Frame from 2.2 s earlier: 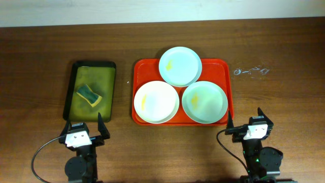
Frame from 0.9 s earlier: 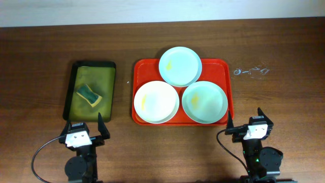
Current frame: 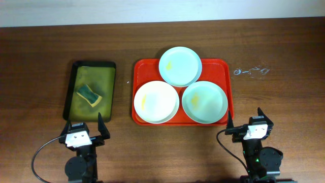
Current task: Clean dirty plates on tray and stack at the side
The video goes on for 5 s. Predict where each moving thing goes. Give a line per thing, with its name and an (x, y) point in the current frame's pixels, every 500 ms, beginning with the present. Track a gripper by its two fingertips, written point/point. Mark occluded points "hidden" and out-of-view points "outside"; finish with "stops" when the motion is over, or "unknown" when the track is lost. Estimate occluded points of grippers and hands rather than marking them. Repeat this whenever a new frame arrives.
green and yellow sponge: (89, 96) (89, 96) (89, 96) (89, 96) (89, 96) (89, 96) (89, 96) (89, 96) (78, 70) (139, 71) (161, 99)
robot's left gripper: (70, 120)/(98, 114) (70, 120)/(98, 114) (70, 120)/(98, 114) (113, 116)/(138, 141) (83, 77)/(109, 70) (81, 94)/(95, 79) (81, 100)/(96, 85) (80, 103)/(98, 89) (75, 66)/(75, 66) (132, 65)/(132, 65) (139, 90)/(156, 87)

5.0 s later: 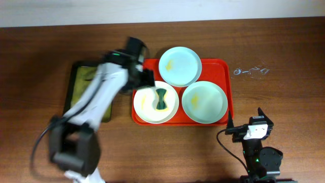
robot's left gripper: (139, 90)/(156, 87) (94, 95)/(119, 85) stops
robot's right gripper: (230, 111)/(257, 108) (227, 149)/(252, 119) (174, 84)/(193, 81) (165, 91)/(186, 86) stops

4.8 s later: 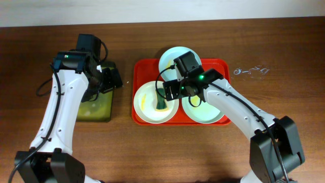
green and yellow sponge: (161, 99) (161, 99) (161, 99) (161, 99) (161, 99) (162, 99) (162, 99) (162, 99) (162, 99) (158, 97) (150, 96)
robot's left gripper: (93, 96)/(119, 85) (93, 96)/(119, 85) (93, 96)/(119, 85) (93, 96)/(119, 85) (93, 96)/(119, 85) (93, 96)/(119, 85) (116, 89)/(126, 84) (156, 96)/(166, 94) (155, 102)/(162, 101) (158, 99)/(160, 98) (147, 89)/(147, 89)
robot's right gripper: (165, 91)/(187, 86) (165, 91)/(187, 86) (166, 91)/(187, 86) (166, 91)/(187, 86) (170, 94)/(180, 92) (176, 94)/(180, 93) (176, 94)/(177, 94) stops

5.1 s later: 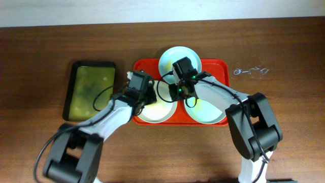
green and yellow sponge: (149, 96) (142, 99) (134, 101) (100, 110) (100, 113) (100, 113) (100, 113) (100, 113) (100, 113) (101, 113) (103, 113)
white plate: (155, 102) (155, 101) (154, 101) (166, 76) (178, 67) (218, 63) (260, 72) (258, 76) stops
light blue plate: (180, 66) (179, 66) (179, 66) (179, 66) (179, 66) (179, 66) (179, 66) (176, 68) (169, 75) (155, 95) (155, 96)
robot's left gripper: (149, 92)/(149, 92) (151, 96)/(151, 96) (120, 100)/(120, 100) (90, 113)/(90, 113) stops
robot's right gripper: (174, 95)/(177, 94) (174, 95)/(177, 94) (174, 95)/(175, 95) (170, 62)/(170, 62) (168, 58)/(168, 58) (253, 64)/(253, 64) (272, 76)/(290, 89) (193, 66)/(211, 61) (194, 67)/(196, 66) (172, 83)/(178, 81) (175, 91)/(175, 91)

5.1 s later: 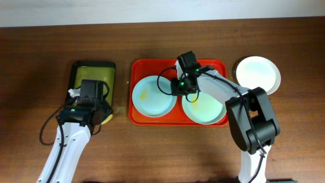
green and yellow sponge: (104, 113) (154, 94) (149, 86) (148, 86) hidden hidden hidden hidden (138, 95) (145, 95) hidden
robot's left gripper: (98, 112)/(98, 112) (154, 90)/(154, 90) (133, 91)/(133, 91) (150, 86)/(150, 86) (131, 88)/(131, 88) (154, 99)/(154, 99) (133, 98)/(133, 98) (151, 88)/(151, 88) (128, 87)/(128, 87) (142, 94)/(142, 94) (123, 88)/(123, 88)

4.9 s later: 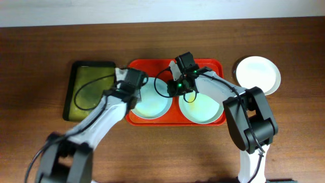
light blue plate: (150, 98) (160, 94) (173, 74) (180, 64) (209, 65) (248, 62) (256, 73) (258, 75) stops
pale green plate: (201, 102) (202, 102) (202, 102) (202, 102) (202, 102) (202, 102) (202, 102) (202, 102) (199, 102) (194, 102) (186, 98)
robot's left gripper: (125, 92)/(125, 92) (102, 101)/(102, 101) stops
robot's right gripper: (170, 92)/(170, 92) (185, 84)/(185, 84) (178, 55)/(178, 55) (174, 50)/(174, 50) (204, 52)/(204, 52) (284, 78)/(284, 78) (268, 76)/(281, 86) (204, 80)/(226, 78) (207, 99)/(218, 96) (206, 108)/(219, 110) (204, 97)/(204, 97)

